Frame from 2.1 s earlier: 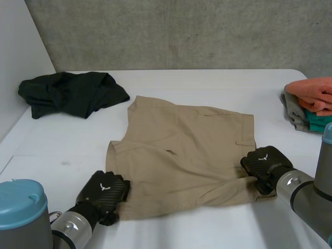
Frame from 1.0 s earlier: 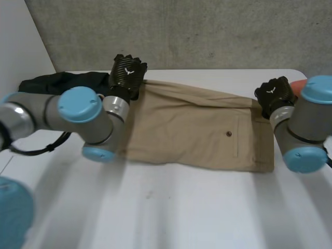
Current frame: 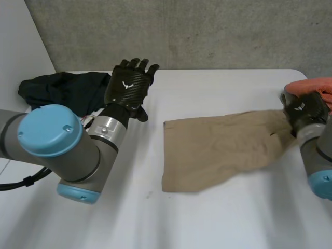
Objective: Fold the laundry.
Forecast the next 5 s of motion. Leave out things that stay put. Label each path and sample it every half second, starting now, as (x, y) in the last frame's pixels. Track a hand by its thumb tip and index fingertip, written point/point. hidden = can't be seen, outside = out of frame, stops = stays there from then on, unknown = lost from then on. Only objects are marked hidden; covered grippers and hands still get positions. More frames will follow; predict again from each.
tan shorts: (223, 147) (200, 153) (194, 156) (202, 155) (196, 156) (197, 142) (238, 122) (288, 102) (319, 90) hidden (319, 96)
left robot hand: (145, 119)/(157, 66) (154, 110)/(166, 53) (167, 144)/(177, 93) (169, 172)/(182, 127) (193, 135)/(227, 79) (203, 136)/(252, 78) (208, 134)/(261, 72) (213, 128)/(268, 61) (178, 89)/(219, 39) (81, 2)/(86, 0) (64, 86)/(69, 62)
right robot hand: (293, 132)/(285, 111) (230, 125)/(216, 80) (212, 145)/(195, 102) (228, 156)/(210, 118) (229, 183)/(205, 138) (216, 158)/(199, 133) outside outside outside (252, 43)/(232, 1) (228, 141)/(204, 105)

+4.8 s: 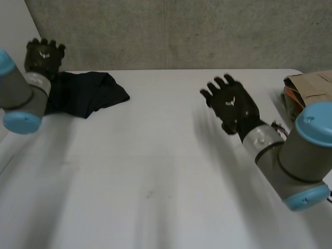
dark navy shorts: (72, 93) (72, 93) (115, 113) (157, 133) (162, 136) (162, 136) (153, 133) (161, 143) (170, 149) (172, 146) (174, 144)
left robot hand: (57, 76)/(63, 46) (74, 101)/(77, 85) (134, 139)/(146, 107) (193, 178)/(214, 130) (151, 165)/(166, 128) (112, 137)/(119, 111) (138, 111)/(146, 82) (166, 151)/(187, 112) (105, 159)/(125, 113) (109, 165)/(128, 123) (114, 171)/(131, 133)
right robot hand: (226, 129)/(201, 91) (230, 158)/(209, 125) (244, 150)/(224, 116) (257, 142)/(240, 107) (255, 145)/(238, 110) (253, 148)/(237, 112) (256, 145)/(242, 109) (253, 150)/(236, 113) (237, 161)/(215, 127) (232, 154)/(214, 125) (226, 148)/(212, 123)

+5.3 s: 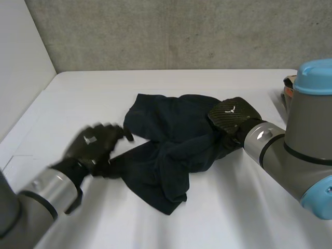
dark navy shorts: (175, 143) (180, 142) (185, 128) (186, 122) (178, 114) (169, 98) (190, 156) (196, 167) (201, 131) (202, 136) (200, 138)
left robot hand: (116, 174)/(132, 139) (155, 195)/(166, 166) (152, 153)/(158, 125) (111, 104)/(116, 77) (96, 90)/(100, 66) (102, 86)/(105, 65) (106, 198)/(118, 171) (116, 191)/(132, 166) (146, 89)/(153, 65) (155, 89)/(167, 35) (149, 103)/(160, 47)
right robot hand: (223, 144)/(211, 122) (236, 142)/(224, 121) (250, 119)/(238, 98) (252, 92)/(240, 75) (242, 91)/(232, 74) (230, 102)/(220, 81) (250, 200)/(234, 178) (259, 197)/(240, 178) (261, 114)/(252, 97) (268, 130)/(257, 97) (215, 153)/(200, 124)

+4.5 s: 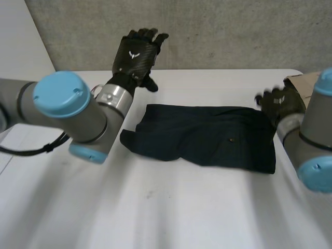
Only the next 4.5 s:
tan shorts: (319, 96) (319, 96) (319, 96) (319, 96) (319, 96) (319, 96) (319, 96) (318, 98) (318, 102) (318, 103)
dark navy shorts: (202, 136) (200, 138) (197, 141) (196, 151) (199, 152) (196, 151) (193, 127) (236, 100) (310, 83) (325, 84)
left robot hand: (155, 89)/(167, 35) (149, 103)/(160, 47) (151, 113)/(162, 55) (180, 120)/(190, 67) (170, 150)/(177, 110) (180, 134)/(216, 80) (190, 139)/(243, 82) (190, 123)/(238, 59) (189, 100)/(229, 26) (191, 92)/(230, 12)
right robot hand: (268, 130)/(257, 97) (215, 153)/(200, 124) (182, 162)/(166, 131) (223, 130)/(211, 82) (229, 153)/(217, 116) (219, 158)/(205, 118) (209, 138)/(198, 110) outside outside outside

